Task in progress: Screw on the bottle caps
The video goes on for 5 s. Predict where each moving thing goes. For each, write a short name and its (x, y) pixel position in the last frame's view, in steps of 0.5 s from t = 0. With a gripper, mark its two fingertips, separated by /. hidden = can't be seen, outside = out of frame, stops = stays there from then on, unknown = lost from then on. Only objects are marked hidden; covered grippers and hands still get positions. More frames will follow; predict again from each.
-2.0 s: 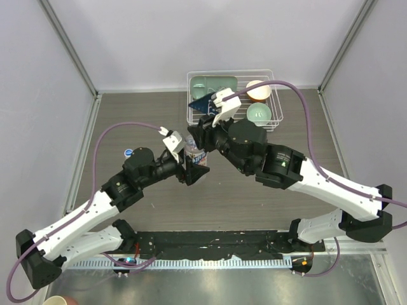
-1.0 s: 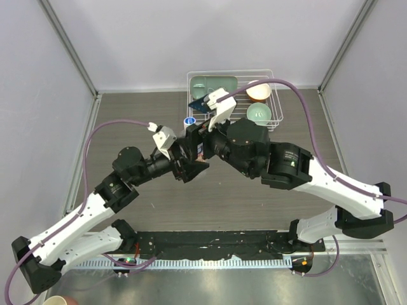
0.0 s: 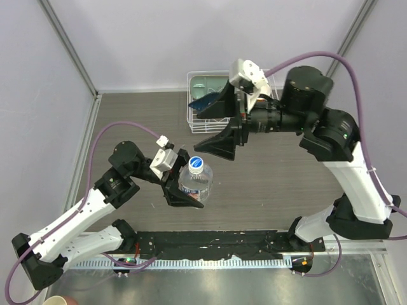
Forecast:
labelled clear bottle with blue cap: (196, 182) (196, 182) (197, 182) (197, 179) (199, 156) (193, 144) (194, 141) (201, 157) (203, 171) (203, 172) (203, 166)
robot's left gripper: (211, 184)/(204, 204) (213, 186)/(205, 205) (213, 185)/(205, 204) (213, 181)/(206, 201) (207, 157)/(212, 173) (194, 142)/(205, 154) (195, 136)/(206, 148) (210, 160)/(213, 176) (212, 177)/(210, 195) (212, 175)/(210, 193) (212, 169)/(212, 187)
robot's right gripper: (195, 148)/(197, 118) (202, 173)/(193, 144) (197, 171)/(189, 152) (193, 166)/(189, 156) (190, 136)/(193, 129) (183, 118)/(192, 114) (182, 117)/(202, 108) (210, 150)/(214, 129) (210, 160)/(206, 140) (206, 158)/(202, 145) (204, 153)/(202, 144)

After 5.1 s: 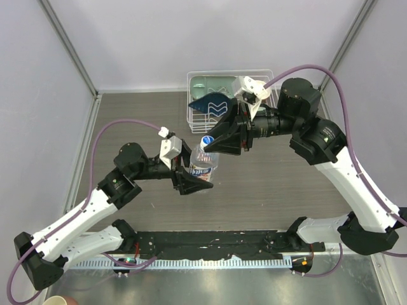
labelled clear bottle with blue cap: (203, 164) (198, 155) (193, 148) (193, 145) (195, 158) (198, 188) (196, 194) (196, 194) (196, 192) (196, 183) (198, 157)
robot's left gripper: (211, 165)/(213, 182) (207, 154)/(213, 169) (196, 147)/(206, 160) (195, 147)/(205, 159) (201, 157)/(207, 172) (210, 194)/(202, 211) (211, 198)/(200, 216) (211, 198)/(200, 216) (211, 196)/(201, 214) (211, 188)/(203, 206) (203, 156)/(209, 171)
robot's right gripper: (204, 149)/(203, 139) (189, 138)/(192, 129) (186, 129)/(193, 124) (191, 126)/(201, 123) (199, 150)/(216, 131) (221, 186)/(221, 157) (199, 190)/(195, 166) (196, 186)/(193, 166) (194, 183)/(191, 171) (193, 172)/(192, 162) (192, 136)/(198, 130)

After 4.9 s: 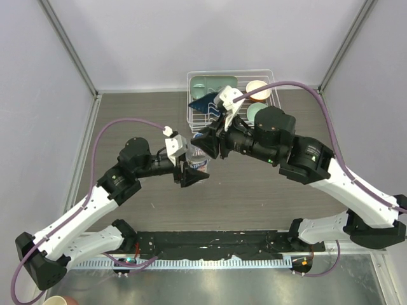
labelled clear bottle with blue cap: (199, 158) (190, 146) (185, 146) (194, 161) (195, 179) (195, 179) (189, 168) (182, 152) (172, 154) (175, 157) (175, 157)
robot's left gripper: (205, 158)/(209, 174) (190, 148)/(201, 161) (185, 145)/(196, 157) (200, 160)/(206, 175) (208, 181)/(204, 200) (208, 181)/(204, 199) (200, 164)/(203, 188) (159, 149)/(175, 173) (141, 144)/(163, 158) (137, 142)/(161, 151) (138, 138)/(163, 145)
robot's right gripper: (192, 139)/(198, 132) (187, 127)/(196, 124) (180, 125)/(199, 121) (195, 135)/(213, 122) (188, 165)/(197, 149) (191, 164)/(196, 153) (183, 152)/(188, 143) (174, 135)/(181, 129) (162, 137)/(168, 133) (171, 143)/(177, 139) (166, 148)/(184, 139)

